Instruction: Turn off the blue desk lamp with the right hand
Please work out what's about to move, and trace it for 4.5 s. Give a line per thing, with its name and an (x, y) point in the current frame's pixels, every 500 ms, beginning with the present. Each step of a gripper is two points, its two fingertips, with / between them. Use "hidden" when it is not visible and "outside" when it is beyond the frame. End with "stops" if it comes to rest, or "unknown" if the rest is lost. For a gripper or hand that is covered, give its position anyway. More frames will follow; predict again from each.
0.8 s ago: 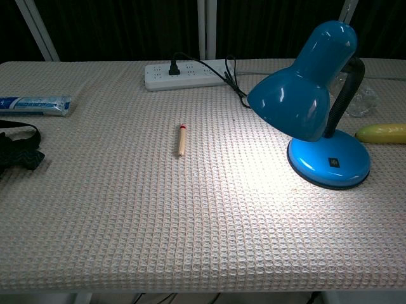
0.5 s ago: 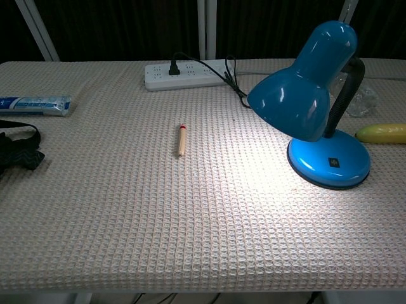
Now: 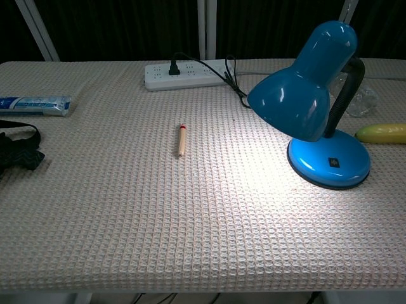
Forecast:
right gripper: outside outside (396, 132)/(396, 130) (362, 141)/(362, 139) (343, 150)/(342, 148) (342, 156)/(342, 154) (336, 159)/(336, 157) (332, 161)/(331, 160) outside outside

